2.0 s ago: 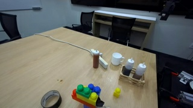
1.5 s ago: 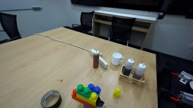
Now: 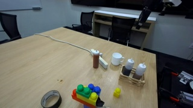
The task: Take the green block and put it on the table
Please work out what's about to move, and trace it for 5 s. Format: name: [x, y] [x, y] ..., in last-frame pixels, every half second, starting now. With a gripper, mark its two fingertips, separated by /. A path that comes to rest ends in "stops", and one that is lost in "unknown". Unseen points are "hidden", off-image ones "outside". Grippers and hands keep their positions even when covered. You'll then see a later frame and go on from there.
gripper: [137, 26]/[137, 29] [124, 39]/[126, 45] [114, 46]/[115, 52] [114, 47]/[115, 54] [105, 67]/[108, 79] [90, 68]/[93, 83] [86, 73]/[86, 88] [82, 82]/[81, 100] [80, 83]/[78, 101] [79, 86]/[78, 95] [79, 88]/[78, 94]

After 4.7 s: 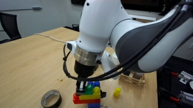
green block: [86, 90] [86, 90] [85, 88] [85, 83] [86, 85] [87, 85] [89, 84] [90, 84] [92, 83] [93, 82] [92, 80]
stack of yellow, red and blue blocks: [90, 96] [90, 96] [89, 94] [89, 89] [89, 91] [90, 90] [91, 90] [92, 89] [94, 89] [95, 88] [96, 88]
gripper: [79, 87]/[78, 94] [79, 88]/[78, 94] [78, 85]/[77, 91] [79, 81]/[78, 87] [78, 83]/[78, 89] [80, 83]/[81, 89] [78, 83]/[80, 89] [84, 84]/[86, 89] [87, 84]/[89, 89] [85, 83]/[87, 88] [83, 82]/[85, 87]

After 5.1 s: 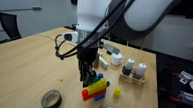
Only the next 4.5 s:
green block: [92, 79] [91, 70] [103, 71] [118, 78] [132, 90] [135, 100] [134, 103] [134, 106] hidden hidden
gripper: [82, 81]/[85, 86] [80, 71]/[83, 75] [93, 70]/[96, 75] [111, 77]/[114, 83] [124, 90]/[128, 97] [126, 100]/[131, 107] [126, 102]/outside [128, 107]/outside outside [123, 107]/outside

